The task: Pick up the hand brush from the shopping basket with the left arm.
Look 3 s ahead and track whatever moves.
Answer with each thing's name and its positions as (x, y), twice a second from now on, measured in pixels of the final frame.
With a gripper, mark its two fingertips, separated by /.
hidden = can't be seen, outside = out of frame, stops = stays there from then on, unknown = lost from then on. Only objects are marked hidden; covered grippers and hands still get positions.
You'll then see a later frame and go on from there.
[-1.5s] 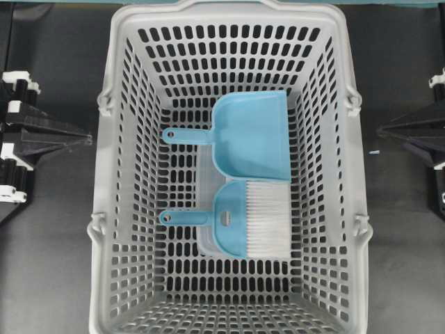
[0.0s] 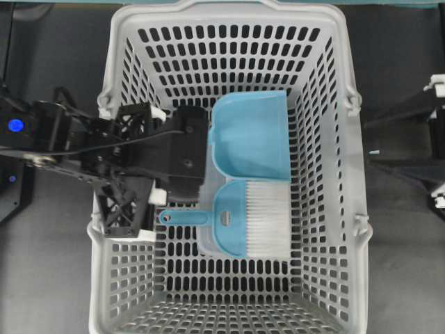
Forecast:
robot's left gripper: (181, 187)/(179, 197) (189, 184)/(187, 239) (191, 194)/(188, 245) (188, 199)/(185, 246) (188, 202)/(185, 245) (187, 218)/(186, 233) (191, 215)/(189, 232)
robot's right gripper: (382, 175)/(379, 122) (384, 180)/(379, 119) (384, 181)/(379, 120) (383, 182)/(378, 122) (382, 182)/(378, 123) stops

